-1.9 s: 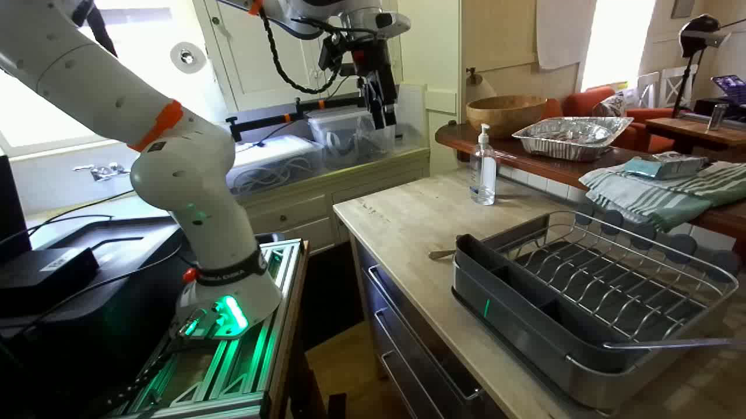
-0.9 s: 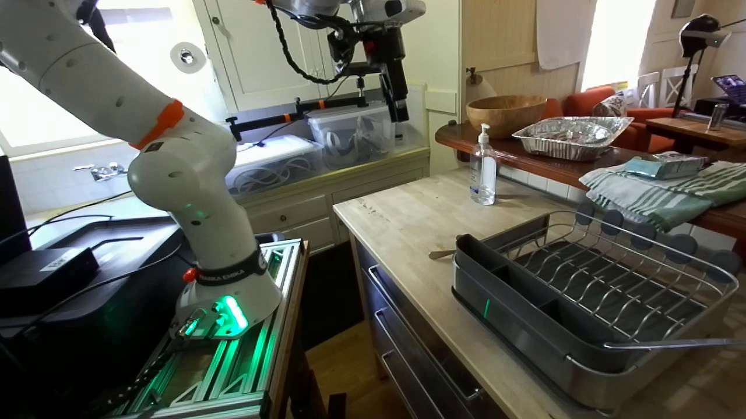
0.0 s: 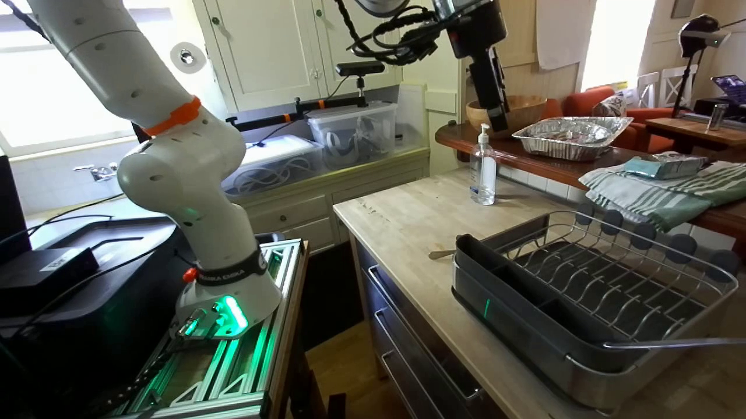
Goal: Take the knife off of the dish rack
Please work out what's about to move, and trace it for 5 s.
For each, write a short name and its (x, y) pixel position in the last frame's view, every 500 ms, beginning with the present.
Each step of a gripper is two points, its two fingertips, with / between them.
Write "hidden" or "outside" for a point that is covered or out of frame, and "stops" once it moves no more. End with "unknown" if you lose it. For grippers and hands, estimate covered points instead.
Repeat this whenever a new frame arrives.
silver table knife: (681, 343) (681, 343) (681, 343) (681, 343) (681, 343) (681, 343) (681, 343) (681, 343) (681, 343) (681, 341) (677, 328)
gripper: (504, 131)/(505, 116) (537, 175)/(550, 150) (545, 194)/(563, 166) (545, 201)/(562, 173) (585, 245)/(595, 208) (622, 295)/(633, 251) (641, 337)/(656, 286) (667, 363)/(677, 307) (686, 380)/(692, 322) (691, 363)/(693, 335) (699, 349)/(700, 341)

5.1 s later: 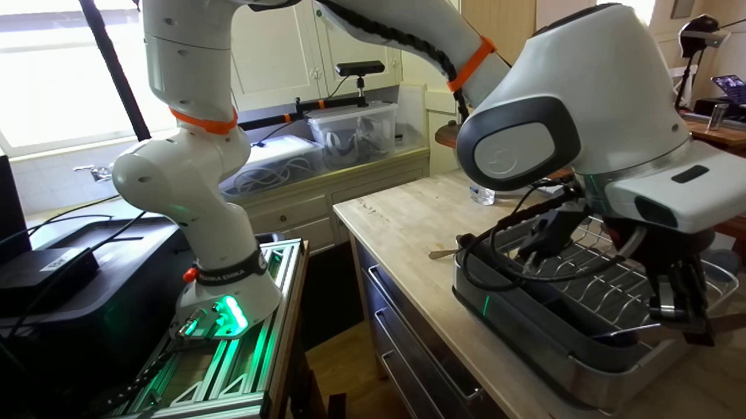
silver table knife: (676, 326) (672, 311) (667, 286) (672, 240) (636, 173) (567, 153) (502, 160) (464, 177) (445, 201) (442, 223) (447, 236)
gripper: (701, 344)/(701, 341) (715, 326)/(714, 324) (736, 284)/(736, 282) outside (706, 146)/(705, 144) (601, 129)/(601, 128) (534, 147)/(534, 147) (495, 166)/(494, 165) (473, 194)/(473, 193) (469, 219)/(469, 218) (474, 232)/(473, 232)

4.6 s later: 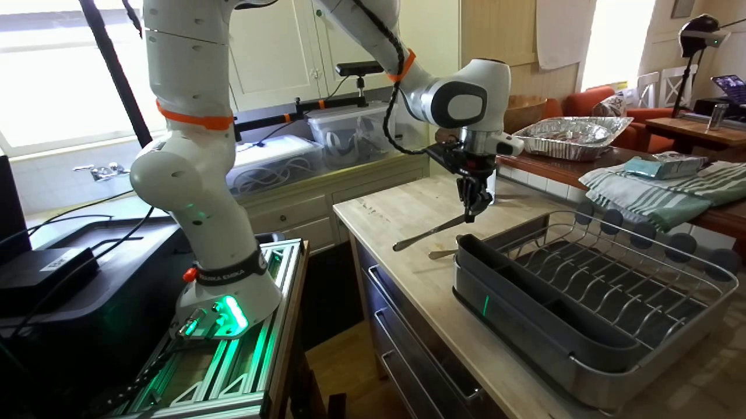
silver table knife: (442, 227) (449, 238) (455, 248) (461, 248) (467, 249) (471, 248) (474, 252) stops
gripper: (470, 222)/(469, 222) (475, 234)/(475, 234) (482, 242)/(481, 242) (486, 247)/(485, 246) (493, 245)/(493, 245) (501, 245)/(500, 245) (504, 250)/(501, 248) (511, 252)/(500, 242) (515, 242)/(498, 227) (514, 228)/(499, 213) (496, 207)/(486, 194)

